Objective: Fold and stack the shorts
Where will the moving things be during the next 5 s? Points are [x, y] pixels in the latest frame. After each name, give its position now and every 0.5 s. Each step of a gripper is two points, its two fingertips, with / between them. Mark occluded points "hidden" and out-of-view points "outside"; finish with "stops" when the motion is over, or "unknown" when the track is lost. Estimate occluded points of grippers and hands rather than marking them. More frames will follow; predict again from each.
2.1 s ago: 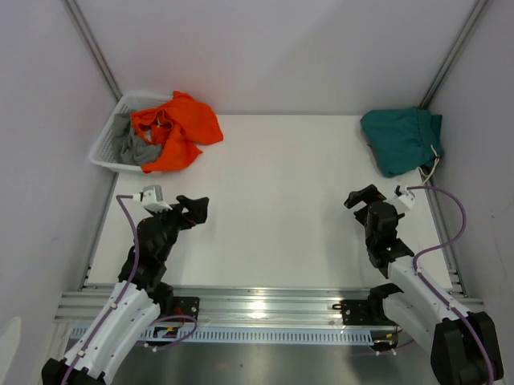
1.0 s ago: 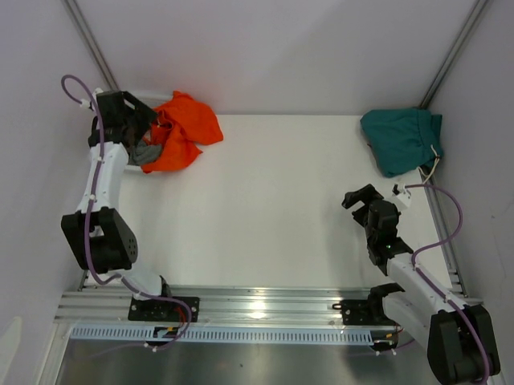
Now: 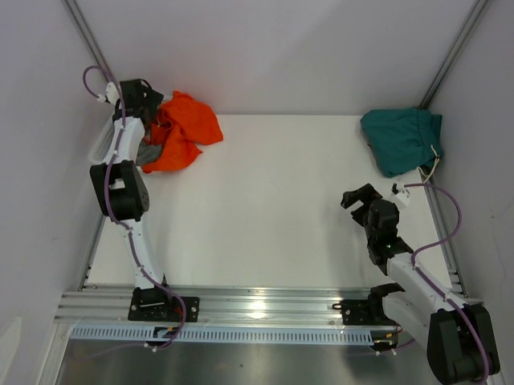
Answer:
orange shorts: [179, 131] [179, 131] [179, 131] [199, 125] [234, 118] [285, 228] [283, 231] [282, 229] [287, 220] stops
robot's left gripper: [149, 122]/[159, 100] [152, 133]/[157, 115] [144, 124]/[144, 124] [142, 42]/[142, 42] [203, 25]/[203, 25] [257, 148]/[257, 148] [249, 152]/[249, 152] [240, 152]/[241, 152] [224, 160]/[249, 151] [226, 163]/[252, 155] [229, 153]/[255, 146]
robot's right gripper: [346, 193]/[364, 208] [345, 192]/[363, 208] [343, 193]/[361, 208] [338, 194]/[356, 207] [334, 162]/[355, 166] [296, 208]/[313, 196] [261, 228]/[282, 213] [269, 213]/[269, 213] [295, 196]/[316, 197] [284, 181]/[305, 181] [293, 180]/[306, 180]

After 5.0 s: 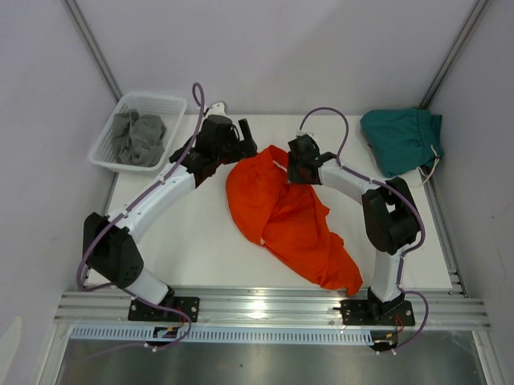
orange shorts: [288, 219] [293, 222] [302, 225] [302, 225] [302, 225] [302, 223] [313, 208] [328, 191] [340, 192] [343, 195] [339, 197]
robot's left gripper: [229, 153]/[255, 146] [244, 146]/[269, 143] [270, 145]/[292, 144] [282, 146]/[300, 147] [276, 158]/[288, 158] [258, 143]/[258, 143] [224, 106]/[224, 106] [191, 58]/[191, 58] [268, 141]/[275, 144] [294, 137]/[301, 153] [296, 141]/[304, 156]
robot's right gripper: [293, 180]/[306, 180] [311, 181]/[311, 181] [315, 182]/[315, 182] [316, 180]/[316, 180] [316, 181]/[316, 181] [328, 187]/[328, 187] [347, 165]/[347, 165] [353, 115]/[353, 115] [333, 133]/[333, 133] [318, 144]/[318, 144] [316, 144]/[316, 144]

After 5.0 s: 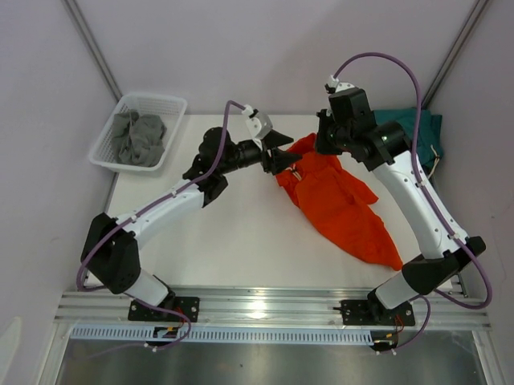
orange shorts: [338, 197] [340, 208] [345, 217] [345, 217] [346, 218] [344, 214] [303, 174] [231, 135] [239, 184] [260, 142] [273, 91]
robot's left gripper: [293, 139]/[301, 154] [269, 143]/[279, 150] [272, 157]/[283, 164] [266, 178]/[279, 184] [269, 186]/[279, 188] [279, 193]/[279, 193] [230, 78]/[230, 78] [143, 79]/[143, 79] [140, 113]/[140, 113] [188, 57]/[188, 57] [194, 73]/[194, 73]
robot's right gripper: [316, 144]/[316, 144] [337, 164]/[337, 164] [338, 173]/[338, 173] [339, 173]/[339, 173] [341, 173]/[341, 173] [348, 173]/[348, 173] [310, 147]/[310, 147] [293, 106]/[293, 106] [319, 132]/[319, 132] [323, 72]/[323, 72] [337, 65]/[337, 65]

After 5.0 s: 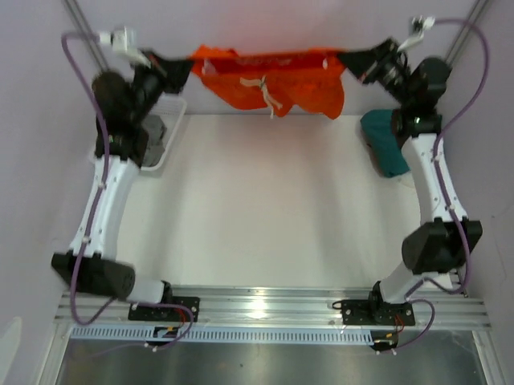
orange shorts: [273, 80] [275, 181] [291, 225] [291, 225] [291, 225] [291, 223] [292, 214] [295, 193] stops
robot's left gripper: [192, 58]/[192, 58] [209, 207]/[211, 207] [195, 215]/[208, 215] [205, 203]/[221, 198] [208, 215]/[226, 208] [219, 205]/[225, 203] [230, 172]/[234, 170] [236, 158]/[240, 156] [251, 170]/[256, 169] [257, 167]/[262, 166] [263, 178]/[268, 177]
robot's right gripper: [339, 54]/[339, 54] [330, 206]/[330, 206] [331, 229]/[343, 231] [322, 206]/[343, 211] [284, 188]/[304, 185] [281, 191]/[284, 191] [277, 159]/[277, 159] [278, 137]/[294, 139] [287, 130]/[300, 130] [293, 203]/[301, 202] [289, 216]/[297, 215]

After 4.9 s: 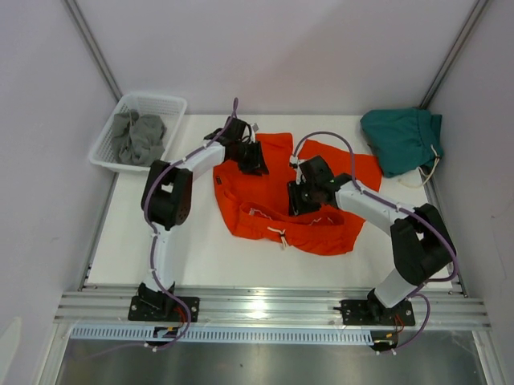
orange shorts: [295, 193] [294, 197] [292, 208] [292, 209] [292, 209] [291, 213] [286, 229] [283, 238] stops
robot's left gripper: [263, 175]/[268, 173] [264, 180]/[269, 178] [264, 181]/[270, 179] [264, 180]/[270, 178] [265, 179]/[270, 177] [264, 178]/[270, 176] [264, 178]/[270, 176] [251, 184]/[262, 180] [240, 187]/[252, 185] [231, 199]/[252, 198] [217, 223]/[242, 223]
robot's right gripper: [290, 213]/[298, 212] [285, 228]/[291, 226] [279, 295]/[286, 290] [273, 275]/[296, 260] [272, 273]/[283, 246] [279, 263]/[279, 263] [274, 298]/[274, 298] [274, 300]/[275, 296] [263, 314]/[273, 289] [272, 256]/[296, 244] [286, 243]/[308, 239]

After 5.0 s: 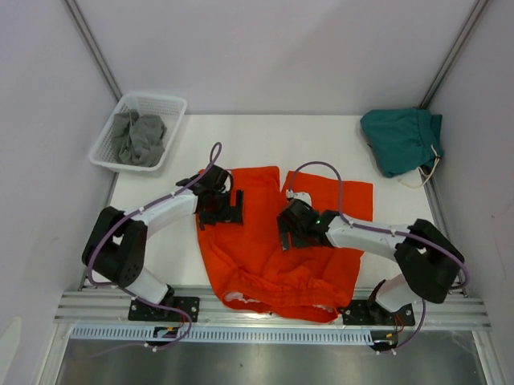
orange shorts: [283, 239] [276, 231] [280, 218] [277, 212] [268, 213] [268, 211] [268, 211] [269, 211] [276, 208] [287, 212] [283, 213]
robot's left gripper: [217, 224]/[242, 223] [220, 223]/[234, 223] [235, 211]/[235, 211] [238, 179]/[238, 179] [230, 178]/[243, 178] [218, 175]/[238, 174] [213, 228]/[233, 226] [212, 236]/[232, 231] [214, 227]/[230, 222] [224, 183]/[236, 179] [213, 175]/[228, 171]
robot's right gripper: [286, 244]/[308, 239] [288, 226]/[291, 226] [286, 208]/[290, 208] [283, 206]/[289, 207] [260, 210]/[283, 211] [283, 182]/[306, 183] [284, 157]/[302, 156] [285, 155]/[297, 153] [308, 156]/[308, 156] [342, 177]/[342, 177] [341, 171]/[347, 173]

